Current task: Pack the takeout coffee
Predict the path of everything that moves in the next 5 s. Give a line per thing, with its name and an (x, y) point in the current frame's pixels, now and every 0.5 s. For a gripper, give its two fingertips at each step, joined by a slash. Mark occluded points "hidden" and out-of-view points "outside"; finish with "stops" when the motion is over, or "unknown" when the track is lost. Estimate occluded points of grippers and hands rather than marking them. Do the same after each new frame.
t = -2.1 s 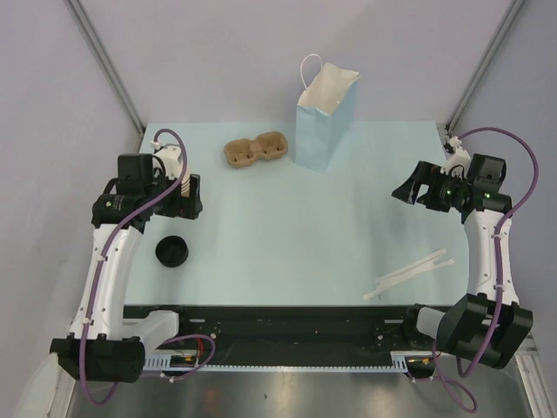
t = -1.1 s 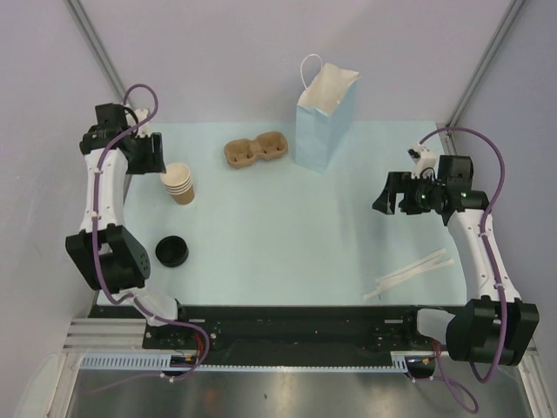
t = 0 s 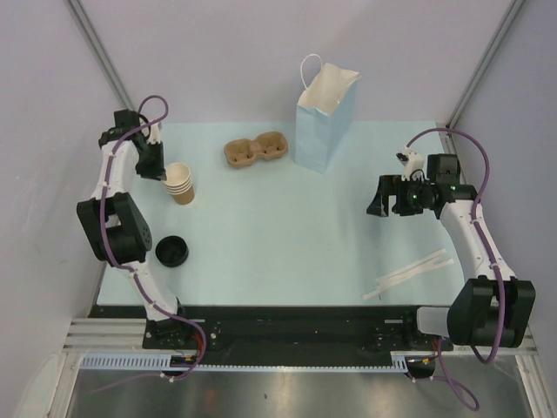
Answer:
brown paper cup: (178, 181) (179, 180) (180, 177) (177, 165) (202, 166) (261, 211) (274, 221) (286, 231) (292, 236) stops
robot's left gripper: (161, 179)/(165, 178) (162, 178)/(162, 178) (166, 172)/(166, 172) (154, 149)/(154, 149) (198, 155)/(198, 155) (271, 217)/(271, 217) (283, 222)/(283, 222) (278, 221)/(287, 229) (206, 185)/(226, 198) (166, 244)/(178, 250) (176, 251)/(182, 255)
robot's right gripper: (368, 211)/(391, 209) (367, 210)/(391, 209) (361, 213)/(384, 210) (359, 214)/(382, 210) (367, 201)/(393, 196) (373, 195)/(400, 188) (375, 196)/(401, 192) (375, 196)/(400, 193) (364, 198)/(388, 192) (357, 201)/(380, 195) (357, 202)/(380, 196)

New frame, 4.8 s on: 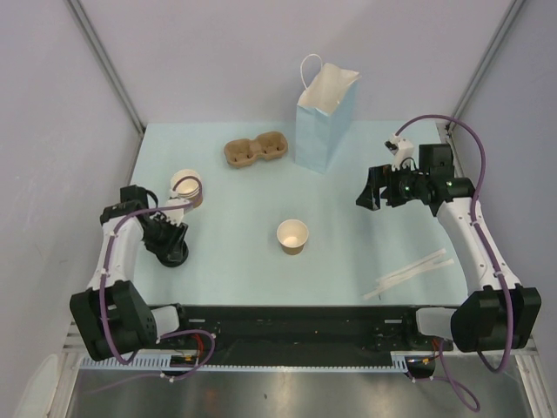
black cup lid: (171, 251) (171, 251) (171, 251) (171, 249) (169, 245) (184, 220) (231, 207) (258, 205) (271, 206) stops
robot's left gripper: (172, 253)/(181, 258) (180, 248)/(186, 252) (183, 253)/(188, 255) (183, 254)/(183, 254) (177, 248)/(177, 248) (205, 218)/(205, 218) (243, 226)/(243, 226) (269, 226)/(269, 226) (278, 225)/(278, 225) stops
robot's right gripper: (357, 202)/(380, 195) (357, 203)/(380, 197) (357, 204)/(379, 198) (357, 204)/(379, 198) (356, 204)/(379, 199) (355, 204)/(377, 198) (348, 197)/(364, 188) (310, 197)/(308, 187) (293, 202)/(287, 196) (286, 209)/(281, 206) (285, 207)/(282, 205)

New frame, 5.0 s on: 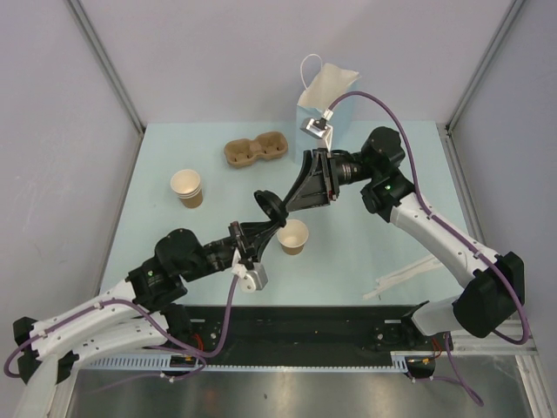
black cup lid: (271, 207) (274, 211) (278, 206) (297, 197) (314, 196) (305, 217) (294, 231) stops
robot's left gripper: (281, 224)/(281, 224) (284, 226)/(284, 226) (272, 216)/(278, 237) (219, 202)/(239, 232) (200, 196)/(228, 210) (195, 201)/(220, 203) (200, 212)/(224, 213) stops
robot's right gripper: (285, 207)/(282, 205) (283, 210)/(281, 208) (286, 202)/(286, 202) (309, 175)/(309, 175) (317, 202)/(317, 202) (313, 217)/(313, 217) (297, 239)/(297, 239) (293, 241)/(293, 241) (289, 237)/(289, 237) stops

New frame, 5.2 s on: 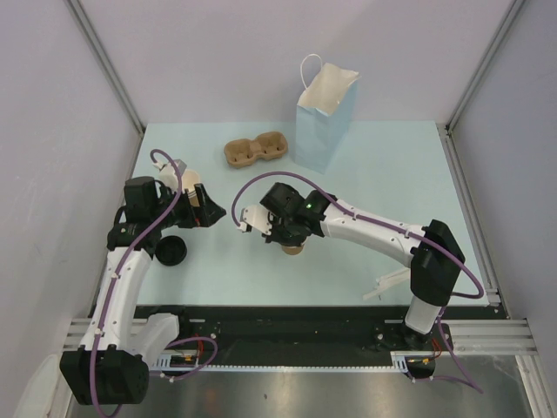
robot's left gripper: (201, 211)/(224, 211) (201, 211)/(224, 211) (201, 211)/(224, 211) (201, 212)/(225, 211) (205, 211)/(227, 211) (254, 221)/(258, 222) (288, 235)/(288, 235) (293, 236)/(293, 236) (291, 239)/(291, 239) (291, 233)/(291, 233) (288, 231)/(288, 231)
robot's right gripper: (288, 239)/(288, 239) (289, 240)/(289, 240) (290, 242)/(291, 240) (290, 247)/(291, 237) (291, 240)/(293, 225) (303, 213)/(305, 210) (296, 229)/(296, 229) (292, 233)/(292, 233) (293, 237)/(293, 237) (294, 232)/(294, 232) (292, 230)/(292, 230)

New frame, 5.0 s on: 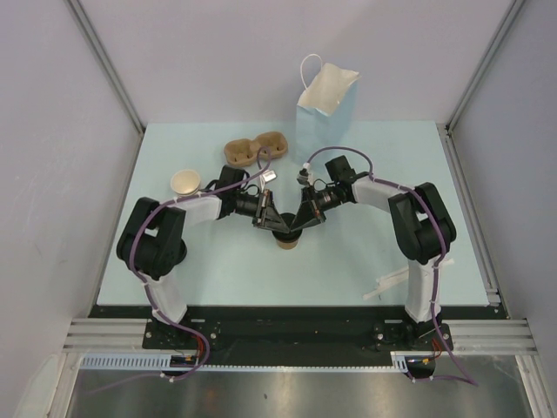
robot's right gripper: (292, 230)/(292, 230) (292, 230)/(292, 230) (291, 229)/(291, 229) (287, 223)/(287, 224) (286, 218)/(287, 218) (288, 220)/(289, 221) (288, 221)/(288, 222) (285, 215)/(286, 216) (289, 226)/(289, 227) (291, 223)/(292, 225) (304, 224)/(306, 225)

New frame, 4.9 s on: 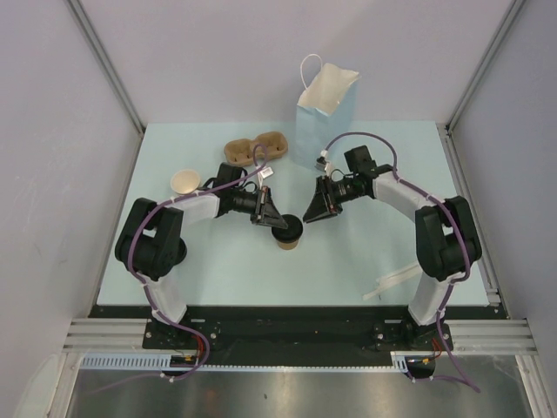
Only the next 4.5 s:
robot's right gripper: (303, 220)/(305, 221) (303, 232)/(306, 234) (301, 230)/(304, 232) (301, 233)/(302, 233) (301, 233)/(302, 234) (301, 233)/(302, 233) (303, 225)/(304, 225) (304, 220)/(305, 219) (300, 218)/(301, 217) (299, 224)/(300, 224)

